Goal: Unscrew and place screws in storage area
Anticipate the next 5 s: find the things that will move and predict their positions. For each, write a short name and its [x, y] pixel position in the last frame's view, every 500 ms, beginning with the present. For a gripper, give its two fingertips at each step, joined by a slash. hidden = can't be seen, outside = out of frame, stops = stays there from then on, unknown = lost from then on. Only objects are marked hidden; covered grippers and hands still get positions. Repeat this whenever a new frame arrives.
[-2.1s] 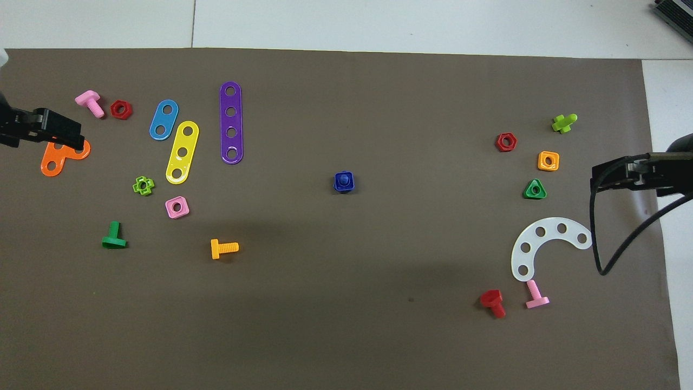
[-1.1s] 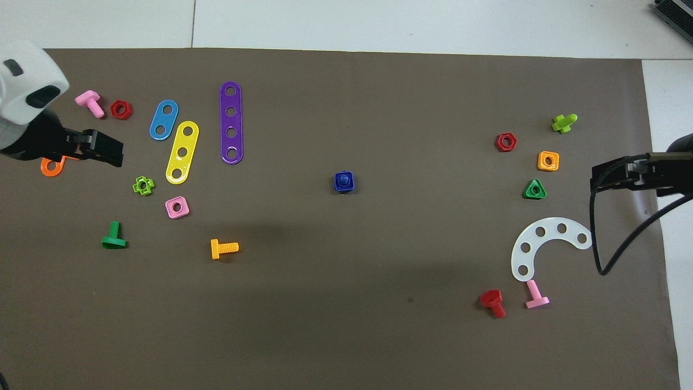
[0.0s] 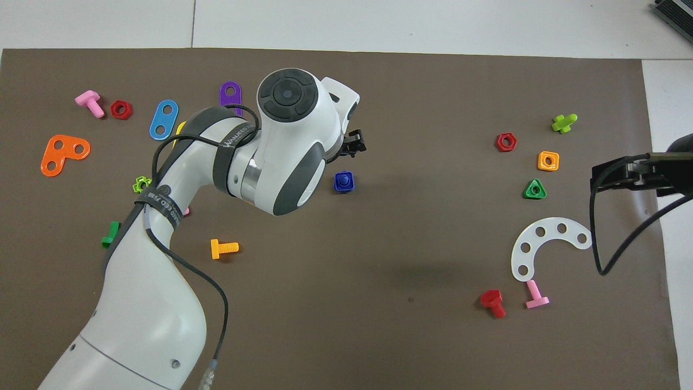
blue square nut: [343, 182] [343, 182] [343, 182] hidden hidden hidden hidden [279, 147] [236, 160] [225, 173] [230, 177]
robot's left gripper: [350, 151]/[313, 161] [356, 159]/[321, 168] [356, 169]/[322, 172] [358, 180]/[329, 180] [354, 180]/[331, 179] [352, 180]/[333, 179] [348, 176]/[329, 176] [318, 158]/[298, 158] [231, 156]/[210, 155] [237, 176]/[212, 174] [223, 159]/[183, 156]
robot's right gripper: [659, 188]/[596, 185] [659, 188]/[596, 185] [659, 188]/[596, 185] [659, 188]/[596, 185] [659, 188]/[596, 185] [659, 188]/[596, 185] [659, 188]/[596, 185] [659, 188]/[596, 185] [659, 188]/[596, 185] [659, 188]/[596, 185] [635, 187]/[575, 185]

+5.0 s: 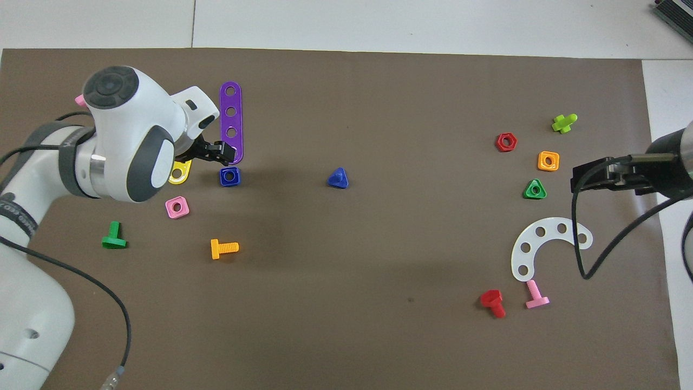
blue triangular-head screw: [338, 179] [338, 179] hidden hidden hidden hidden hidden [443, 153] [506, 180] [506, 188] [505, 188]
robot's left gripper: [226, 161]/[186, 158] [143, 135]/[94, 136] [103, 147]/[44, 147] [106, 153]/[48, 153] [111, 158]/[53, 157] [95, 158]/[36, 159] stops
robot's right gripper: [638, 187]/[578, 185] [492, 178]/[441, 178] [368, 181]/[327, 180] [354, 175]/[326, 176] [351, 180]/[333, 180] [346, 178]/[334, 178] [352, 168]/[344, 168] [467, 152]/[459, 152] [516, 179]/[508, 179] [516, 185]/[508, 186] [521, 185]/[502, 186]

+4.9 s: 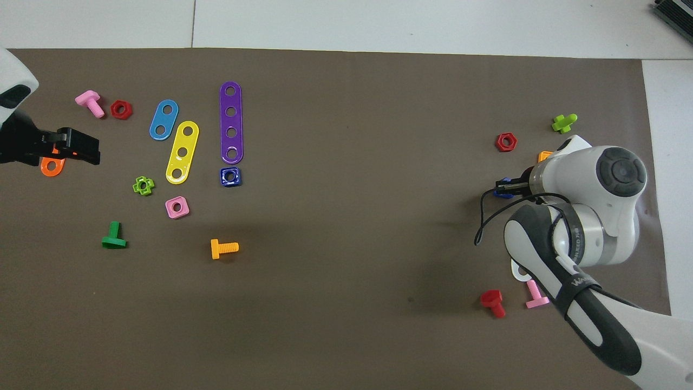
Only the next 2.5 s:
robot's right gripper: [518, 186]/[504, 187] [555, 161]/[512, 160] [634, 177]/[579, 173] [668, 185]/[607, 179] stops

